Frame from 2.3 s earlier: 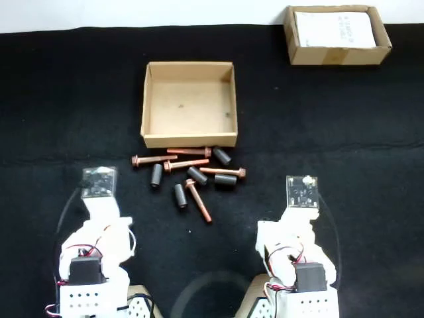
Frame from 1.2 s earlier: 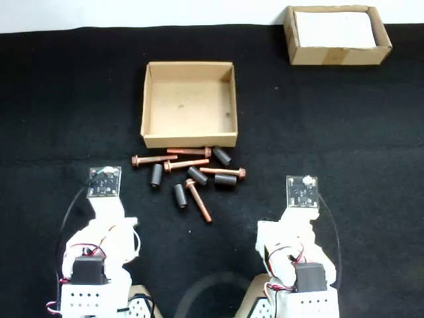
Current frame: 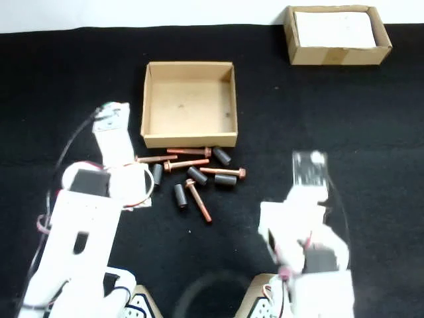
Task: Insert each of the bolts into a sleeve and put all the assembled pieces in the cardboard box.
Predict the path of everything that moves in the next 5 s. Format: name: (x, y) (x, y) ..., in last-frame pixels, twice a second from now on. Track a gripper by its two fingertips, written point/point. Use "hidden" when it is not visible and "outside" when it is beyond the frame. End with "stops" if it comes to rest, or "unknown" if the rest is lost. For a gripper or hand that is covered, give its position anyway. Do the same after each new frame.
left gripper: (129, 201)/(134, 201) (127, 203)/(132, 203) (120, 211)/(126, 211) (115, 222)/(120, 222) (113, 226)/(119, 226) (114, 227)/(119, 226) (114, 227)/(119, 226) (115, 227)/(120, 226) (137, 208)/(145, 209) (164, 197)/(179, 200) (180, 190)/(197, 194)
right gripper: (284, 219)/(289, 220) (267, 218)/(276, 216) (232, 206)/(246, 202) (198, 201)/(215, 195) (179, 203)/(197, 195) (172, 202)/(189, 195) (173, 198)/(187, 193) (197, 152)/(209, 149) (245, 162)/(257, 159) (288, 193)/(300, 193) (302, 210)/(314, 211)

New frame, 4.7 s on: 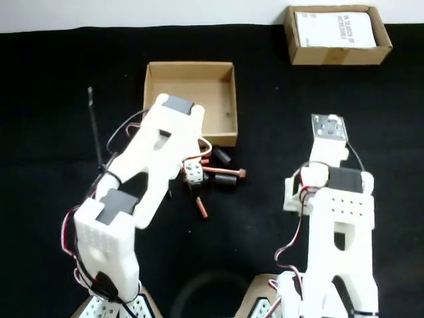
black sleeve: hidden hidden hidden hidden hidden (258, 202) (241, 184) (240, 184) hidden (239, 184) (239, 184)
copper bolt: (195, 195) (195, 195) (194, 196) (190, 196) (186, 195) (182, 195) (197, 147) (235, 152) (239, 160) (233, 158) (233, 155)
left gripper: (174, 193)/(193, 197) (184, 188)/(200, 192) (188, 185)/(198, 187) (185, 185)/(194, 186) (180, 185)/(190, 187) (176, 185)/(185, 187) (191, 140)/(207, 144) (229, 141)/(246, 147) (234, 150)/(249, 157) (227, 148)/(242, 155) (227, 145)/(242, 151)
right gripper: (304, 206)/(316, 207) (301, 213)/(313, 213) (300, 215)/(312, 216) (285, 212)/(299, 212) (267, 209)/(283, 206) (248, 205)/(267, 201) (232, 183)/(250, 179) (230, 183)/(246, 178) stops

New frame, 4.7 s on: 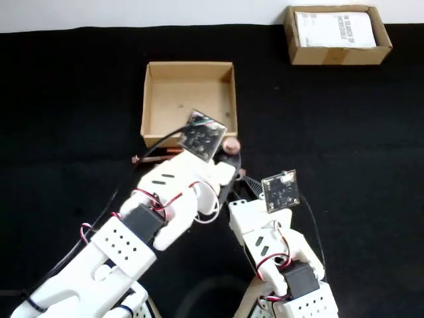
black sleeve: (239, 184) (239, 185) (238, 185) hidden hidden (238, 185) hidden hidden hidden hidden (230, 159)
copper bolt: (231, 158) (235, 154) (237, 154) (238, 161) (238, 163) (234, 158) (235, 157) (234, 162) (233, 173) (234, 183) (230, 159)
left gripper: (225, 148)/(239, 154) (229, 143)/(245, 149) (232, 144)/(247, 150) (233, 152)/(248, 158) (232, 154)/(248, 160) (227, 148)/(242, 154) (229, 148)/(244, 154) (227, 152)/(243, 158) (227, 164)/(243, 173) (214, 178)/(227, 186) (166, 171)/(171, 173)
right gripper: (230, 183)/(246, 178) (229, 183)/(245, 178) (229, 184)/(245, 179) (229, 185)/(246, 180) (230, 185)/(246, 180) (229, 184)/(244, 180) (228, 184)/(244, 180) (228, 185)/(243, 180) (228, 185)/(243, 180) (227, 182)/(244, 178) (220, 159)/(239, 154)

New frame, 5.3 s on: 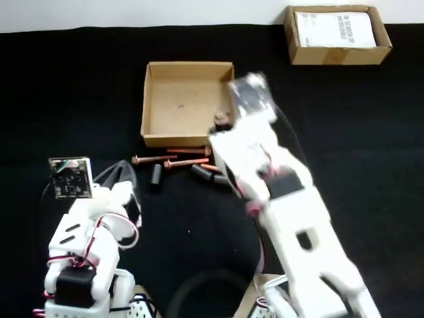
black sleeve: (222, 127) hidden hidden hidden hidden hidden hidden hidden (193, 135) hidden hidden
copper bolt: (222, 127) hidden hidden hidden hidden hidden hidden hidden (199, 136) hidden hidden
left gripper: (121, 162)/(127, 163) (106, 177)/(111, 177) stops
right gripper: (212, 131)/(230, 125) (202, 98)/(212, 89) (194, 134)/(197, 124) (199, 133)/(207, 120) (214, 177)/(223, 164) (223, 189)/(233, 175) (225, 188)/(234, 173) (225, 187)/(233, 172) (224, 186)/(232, 171) (223, 186)/(229, 171) (221, 185)/(226, 173)

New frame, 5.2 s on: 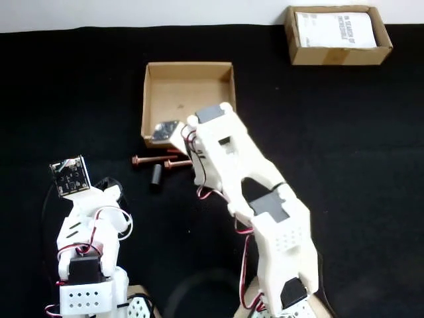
left gripper: (105, 178)/(111, 178) (105, 178)/(111, 178) (105, 178)/(111, 178) (108, 185)/(114, 185) (113, 197)/(119, 197) (119, 209)/(124, 209) (146, 196)/(151, 199) (205, 168)/(210, 179) (224, 166)/(227, 184) (229, 166)/(232, 183) (230, 161)/(233, 177)
right gripper: (221, 185)/(225, 174) (226, 159)/(232, 149) (232, 132)/(239, 123) (267, 142)/(277, 136) (323, 176)/(334, 174) (379, 209)/(392, 212) (413, 225)/(422, 232) (423, 224)/(423, 234) (423, 223)/(423, 233) (423, 220)/(423, 231) (423, 219)/(423, 230)

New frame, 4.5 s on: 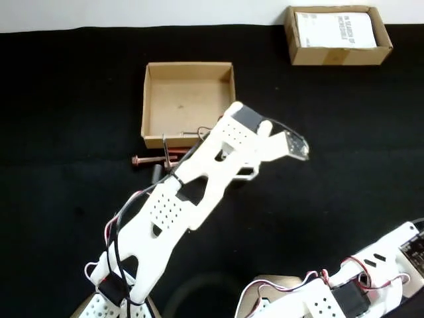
black sleeve: hidden hidden hidden hidden hidden hidden (364, 172) (321, 167) (277, 162) (263, 163) (260, 165)
left gripper: (229, 166)/(232, 183) (230, 161)/(233, 177) (231, 157)/(234, 171) (232, 158)/(234, 173) (231, 166)/(233, 174) (238, 141)/(241, 149) (244, 117)/(249, 124) (243, 130)/(251, 139) (243, 144)/(252, 154) (251, 118)/(265, 125) (258, 111)/(274, 119)
right gripper: (423, 220)/(423, 231) (423, 219)/(423, 230) (423, 218)/(423, 229) (423, 218)/(423, 229) (423, 217)/(423, 227) (389, 190)/(398, 202) (354, 164)/(373, 176) (310, 162)/(330, 169) (266, 159)/(286, 162) (252, 161)/(271, 161) (250, 163)/(268, 161)

